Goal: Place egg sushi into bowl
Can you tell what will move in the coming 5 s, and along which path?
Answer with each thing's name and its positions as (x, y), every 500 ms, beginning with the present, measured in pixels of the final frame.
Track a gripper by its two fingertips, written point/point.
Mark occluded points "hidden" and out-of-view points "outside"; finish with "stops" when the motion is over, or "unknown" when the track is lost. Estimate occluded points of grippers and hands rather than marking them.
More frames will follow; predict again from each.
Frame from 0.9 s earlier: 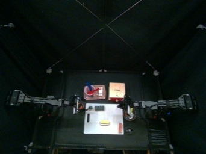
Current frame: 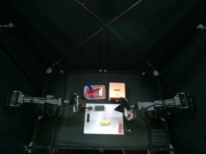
yellow egg sushi: (105, 123) (105, 123) (105, 123) (105, 123) (110, 121) (114, 120) (119, 118) (124, 116) (128, 115) stops
robot's right gripper: (114, 112)/(114, 111) (107, 123)/(107, 116) (106, 127)/(106, 120) (106, 128)/(106, 121) (106, 127)/(106, 121) (108, 126)/(108, 120) (123, 121)/(123, 115) (131, 119)/(131, 113) stops

